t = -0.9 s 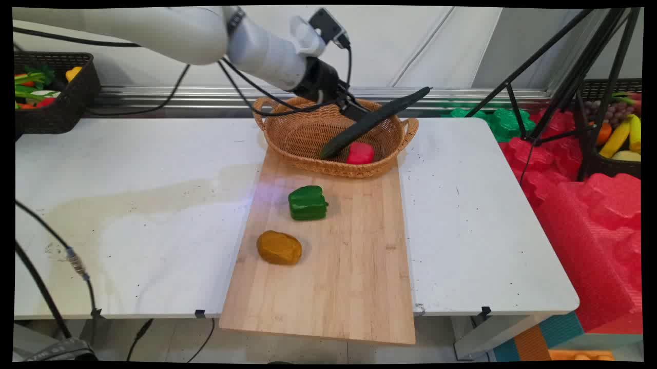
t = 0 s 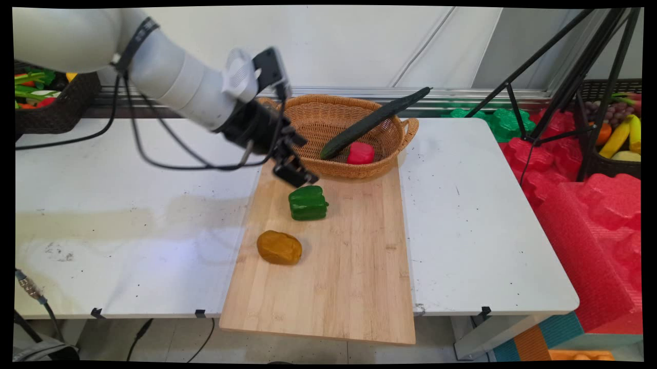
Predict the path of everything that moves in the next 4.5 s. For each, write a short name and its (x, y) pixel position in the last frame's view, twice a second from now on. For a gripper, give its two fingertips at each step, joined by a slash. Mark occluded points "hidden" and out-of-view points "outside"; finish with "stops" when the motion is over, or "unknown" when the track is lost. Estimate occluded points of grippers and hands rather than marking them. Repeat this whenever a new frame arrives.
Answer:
brown potato: (279, 248) (279, 248) (279, 248) (279, 248) (279, 248) (288, 224) (305, 174) (323, 124) (318, 84) (310, 84)
black robot gripper: (315, 179)/(305, 142) (284, 221)/(282, 180) (270, 247)/(273, 204) (270, 260)/(275, 219) (279, 262)/(282, 228) (293, 238)/(294, 210) (313, 186)/(310, 162) (332, 133)/(325, 113) (330, 89)/(321, 76) (323, 86)/(314, 76)

